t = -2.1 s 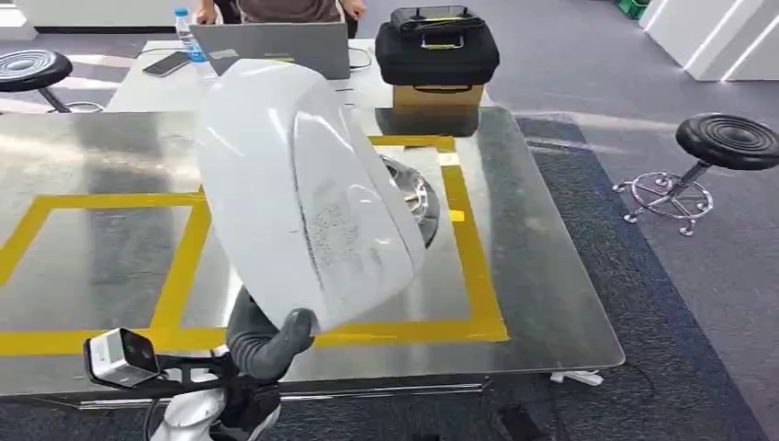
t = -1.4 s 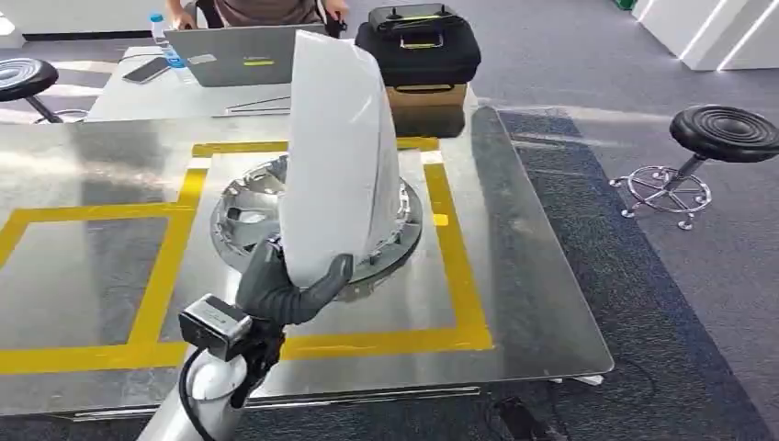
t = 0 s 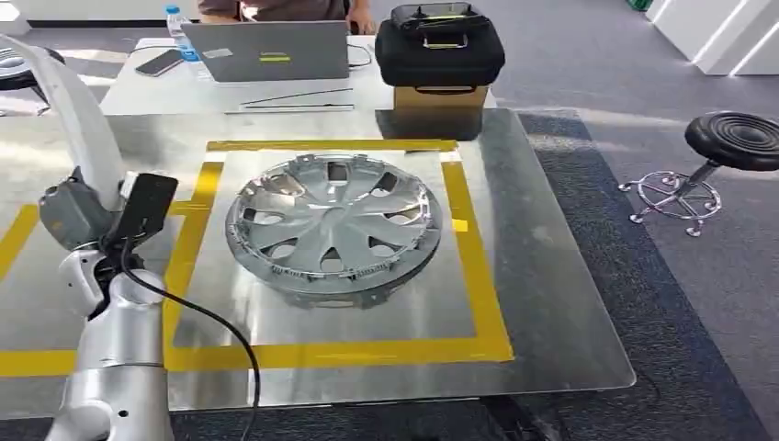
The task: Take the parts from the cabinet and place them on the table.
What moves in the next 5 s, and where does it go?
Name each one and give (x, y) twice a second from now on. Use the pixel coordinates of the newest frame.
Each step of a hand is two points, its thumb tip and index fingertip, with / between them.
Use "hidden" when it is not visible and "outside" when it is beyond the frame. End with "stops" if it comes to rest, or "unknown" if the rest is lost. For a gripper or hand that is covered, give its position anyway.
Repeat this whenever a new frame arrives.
white side-mirror cover: (71, 128) (65, 169) (71, 195) (75, 211) (66, 229) (79, 242) (93, 237) (85, 238) (102, 236) stops
left robot hand: (129, 185)/(83, 171) (115, 213)/(71, 199) (114, 233)/(73, 218) (115, 247)/(76, 231) (102, 261)/(64, 246) (102, 264)/(60, 252) (99, 252)/(45, 235) (91, 224)/(23, 200) (35, 253)/(2, 183) (1, 313)/(1, 204) (0, 344)/(0, 212)

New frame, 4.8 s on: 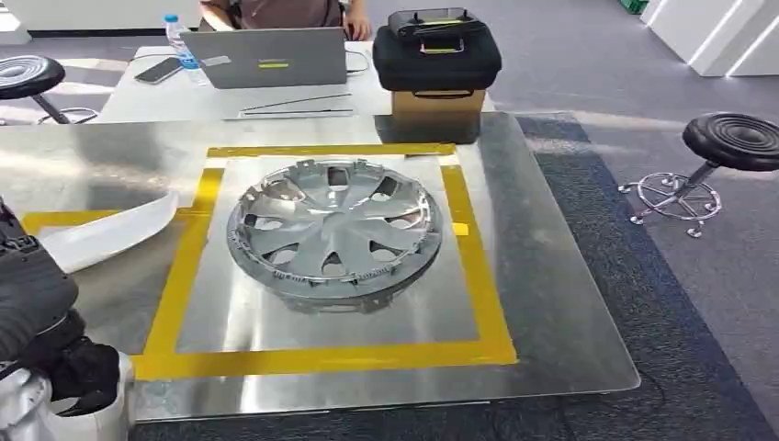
white side-mirror cover: (100, 240) (97, 239) (99, 237) (111, 229) (105, 224) (131, 198) (125, 178) (145, 157) (139, 146) (166, 130) (159, 121)
left robot hand: (0, 341)/(0, 214) (0, 349)/(0, 208) (0, 359)/(1, 202) (0, 370)/(16, 200) (0, 371)/(57, 206) (0, 376)/(57, 206) (19, 389)/(58, 209) (105, 385)/(60, 211) (153, 375)/(66, 212) (155, 372)/(66, 210) (159, 374)/(72, 216)

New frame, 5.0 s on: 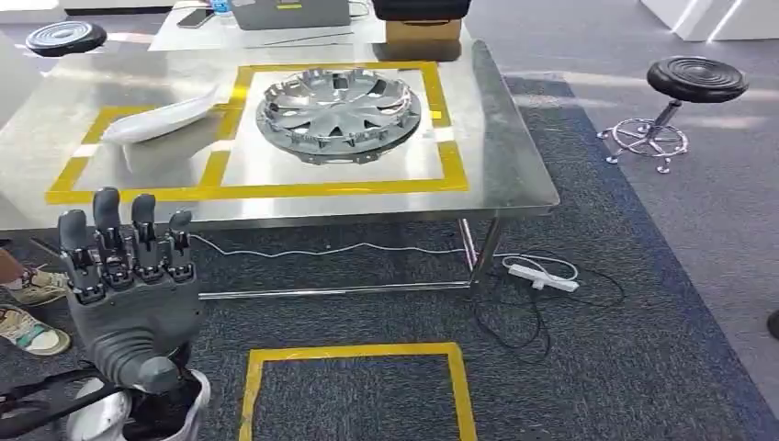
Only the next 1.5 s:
white side-mirror cover: (159, 121) (177, 109) (175, 102) (185, 94)
left robot hand: (159, 374)/(72, 216) (111, 385)/(62, 219) (25, 398)/(40, 221) (0, 395)/(27, 219)

